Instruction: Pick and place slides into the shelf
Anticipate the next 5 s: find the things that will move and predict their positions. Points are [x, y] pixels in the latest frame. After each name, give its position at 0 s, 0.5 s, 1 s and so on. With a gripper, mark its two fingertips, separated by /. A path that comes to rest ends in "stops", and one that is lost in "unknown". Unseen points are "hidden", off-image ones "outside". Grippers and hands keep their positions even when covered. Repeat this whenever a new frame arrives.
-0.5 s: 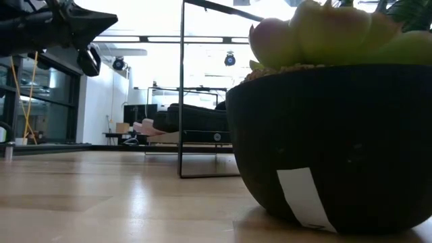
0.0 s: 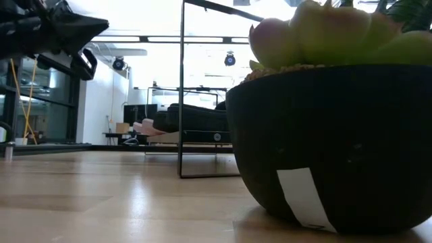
robot's left gripper: [109, 26]/[109, 26] [104, 49]/[104, 49] [104, 50]/[104, 50] [107, 53]/[107, 53] stops
robot's right gripper: outside outside outside outside outside outside outside outside [347, 8]/[347, 8] [341, 27]/[341, 27] [334, 60]/[334, 60]

